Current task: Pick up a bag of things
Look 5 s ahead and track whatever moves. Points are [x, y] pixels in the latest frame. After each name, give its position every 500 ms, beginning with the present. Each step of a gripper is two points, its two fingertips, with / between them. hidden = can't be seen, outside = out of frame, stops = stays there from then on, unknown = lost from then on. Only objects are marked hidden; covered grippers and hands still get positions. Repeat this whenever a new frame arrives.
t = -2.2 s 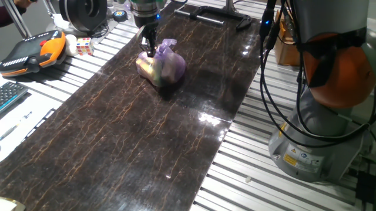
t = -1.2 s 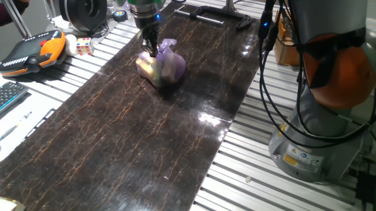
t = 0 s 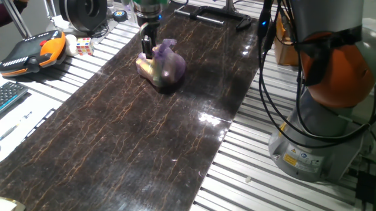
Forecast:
filled purple plastic bag: [162, 66] [162, 66] [162, 66] [162, 66] [163, 66] [162, 67] [162, 67] [158, 66] [152, 65] [148, 66] [148, 66]
black two-finger gripper: [149, 59]/[154, 47] [152, 60]/[157, 47] [155, 61]/[159, 47] [157, 62]/[161, 49] [159, 63]/[162, 52] [159, 62]/[162, 56] [160, 62]/[162, 59] [157, 62]/[158, 59] [149, 61]/[151, 58] [145, 60]/[147, 57] [145, 60]/[147, 57]

